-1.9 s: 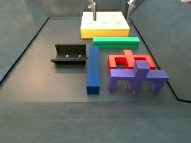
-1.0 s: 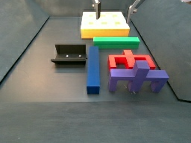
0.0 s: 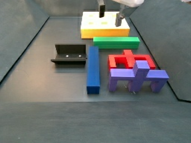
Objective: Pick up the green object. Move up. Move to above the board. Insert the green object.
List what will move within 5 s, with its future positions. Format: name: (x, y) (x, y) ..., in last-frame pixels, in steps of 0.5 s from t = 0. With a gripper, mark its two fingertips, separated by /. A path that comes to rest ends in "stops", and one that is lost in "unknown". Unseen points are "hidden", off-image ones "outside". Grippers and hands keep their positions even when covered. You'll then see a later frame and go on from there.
green bar: (116, 43) (116, 43) (116, 43) (116, 43) (116, 43) (116, 43) (116, 42) (117, 42) (117, 41) (119, 33) (123, 5)
gripper: (101, 17)/(117, 25) (105, 19)/(113, 28) (109, 27)/(113, 37) (113, 33)/(115, 43) (115, 36)/(117, 46) (118, 37)/(120, 48) (118, 39)/(119, 44) (118, 39)/(119, 43) (119, 39)/(119, 43) (120, 31)/(122, 35) (125, 4)/(127, 7)

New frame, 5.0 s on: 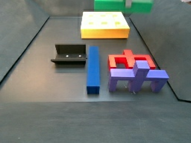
green bar: (123, 5) hidden hidden hidden hidden hidden hidden hidden (113, 1) (112, 5) (112, 11)
gripper: (125, 4)/(127, 7) outside outside outside outside outside outside outside outside outside/(114, 0) (106, 8)/(114, 8)

